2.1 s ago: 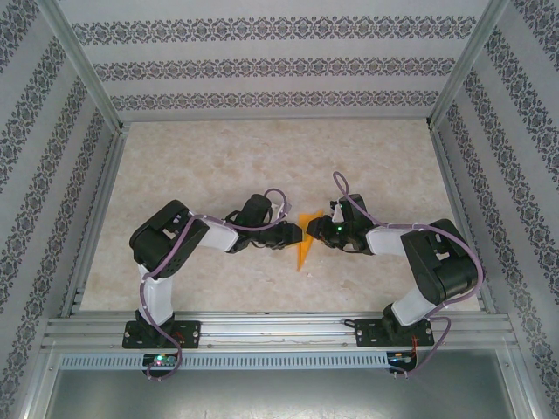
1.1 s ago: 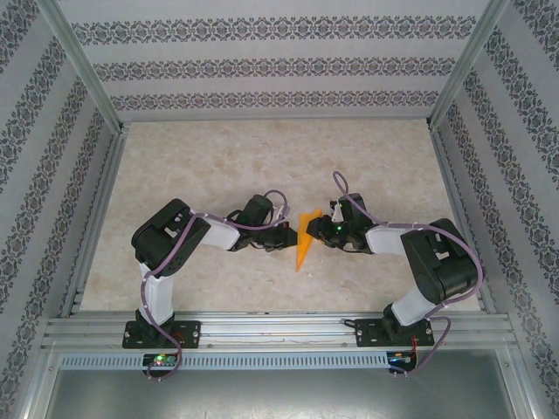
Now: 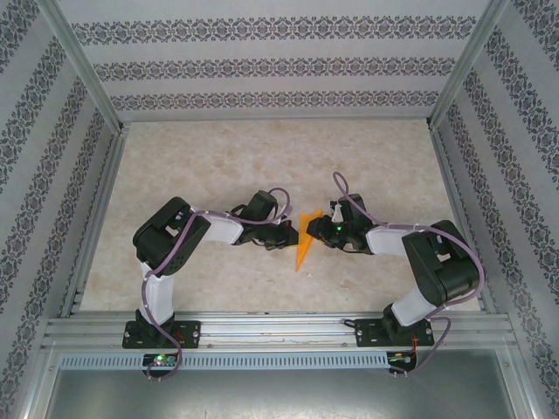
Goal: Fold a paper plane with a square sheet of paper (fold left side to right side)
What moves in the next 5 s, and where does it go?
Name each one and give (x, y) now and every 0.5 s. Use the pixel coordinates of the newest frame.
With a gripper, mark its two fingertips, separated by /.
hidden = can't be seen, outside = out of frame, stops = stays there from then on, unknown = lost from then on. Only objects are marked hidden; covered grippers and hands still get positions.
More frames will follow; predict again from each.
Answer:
robot's left gripper: (301, 241)/(301, 241) (301, 242)/(301, 242) (301, 242)/(301, 242) (301, 242)/(301, 242) (301, 242)/(301, 242) (301, 242)/(301, 242) (297, 239)/(301, 238) (289, 224)/(291, 224) (298, 239)/(298, 239) (305, 247)/(305, 247) (308, 251)/(308, 251)

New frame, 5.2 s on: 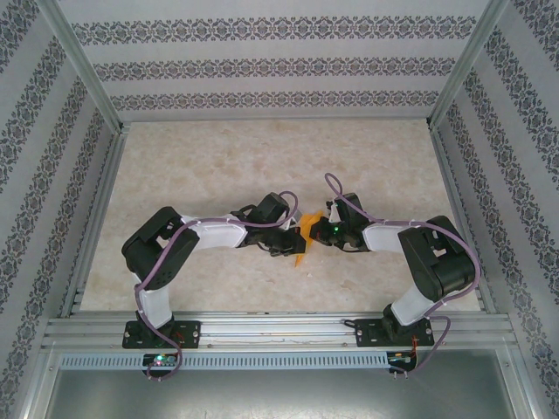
robot's right gripper: (309, 233)/(310, 234) (309, 233)/(310, 234) (309, 234)/(310, 234) (309, 233)/(309, 234) (312, 235)/(312, 235) (307, 237)/(308, 237) (307, 241)/(308, 241) (307, 240)/(307, 240) (311, 235)/(311, 236) (314, 231)/(315, 231) (320, 225)/(320, 225)

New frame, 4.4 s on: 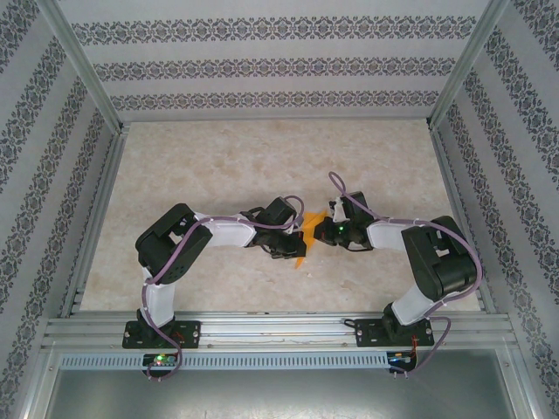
robot's right gripper: (314, 232)/(314, 232) (318, 227)/(319, 227) (323, 221)/(323, 221) (332, 208)/(333, 208) (334, 199)/(334, 199) (318, 216)/(319, 216) (322, 216)/(322, 217) (331, 206)/(332, 206) (336, 194)/(336, 194) (309, 226)/(309, 226) (304, 235)/(305, 235)

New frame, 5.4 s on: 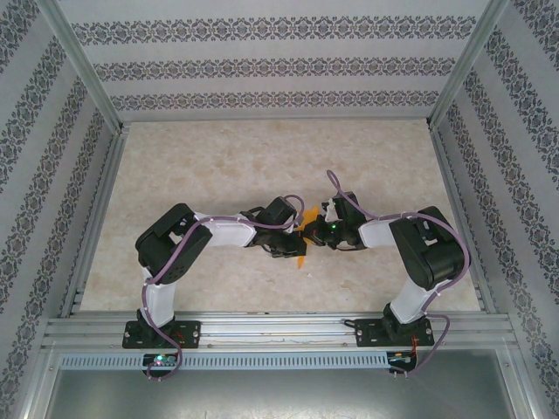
robot's left gripper: (306, 254)/(306, 254) (297, 252)/(300, 251) (305, 257)/(305, 256) (305, 260)/(305, 260) (304, 262)/(304, 262) (304, 263)/(304, 263) (303, 264)/(303, 264) (300, 270)/(300, 270) (304, 259)/(304, 259) (307, 254)/(307, 254) (306, 250)/(306, 250)

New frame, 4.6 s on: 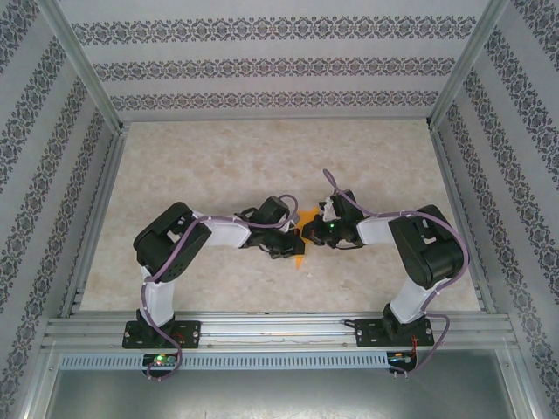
robot's left gripper: (307, 253)/(307, 253) (306, 251)/(306, 251) (304, 257)/(304, 257) (302, 264)/(302, 264) (299, 273)/(299, 273) (285, 254)/(287, 254) (243, 212)/(258, 212) (213, 208)/(241, 210) (205, 210)/(236, 214) (200, 215)/(231, 220) (200, 219)/(231, 225)
robot's right gripper: (301, 234)/(301, 235) (301, 234)/(301, 235) (300, 235)/(300, 235) (300, 235)/(300, 235) (300, 234)/(300, 235) (302, 233)/(303, 233) (305, 211)/(317, 214) (315, 223)/(347, 222) (309, 219)/(343, 216) (290, 224)/(321, 219) (291, 228)/(311, 224)

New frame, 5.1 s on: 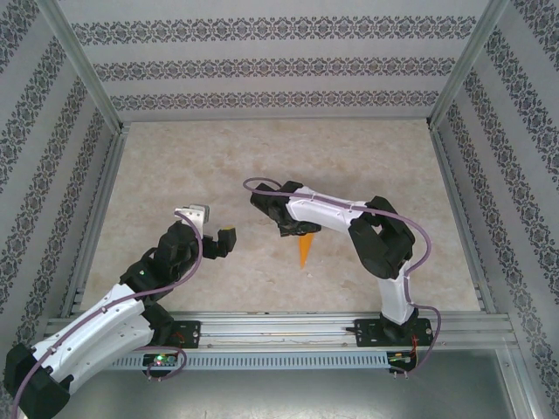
orange folded paper: (307, 230) (306, 230) (305, 228) (304, 226) (297, 225) (288, 225) (279, 225) (286, 225) stops
robot's left gripper: (200, 221)/(231, 226) (200, 221)/(231, 226) (200, 220)/(231, 226) (199, 223)/(230, 228) (210, 225)/(238, 224) stops
robot's right gripper: (292, 227)/(311, 224) (298, 230)/(311, 228) (303, 232)/(309, 231) (309, 222)/(310, 222) (304, 217)/(305, 217) (285, 221)/(285, 221) (285, 220)/(290, 221) (290, 224)/(294, 225) (291, 224)/(297, 225) (289, 223)/(300, 223) (279, 233)/(294, 230)

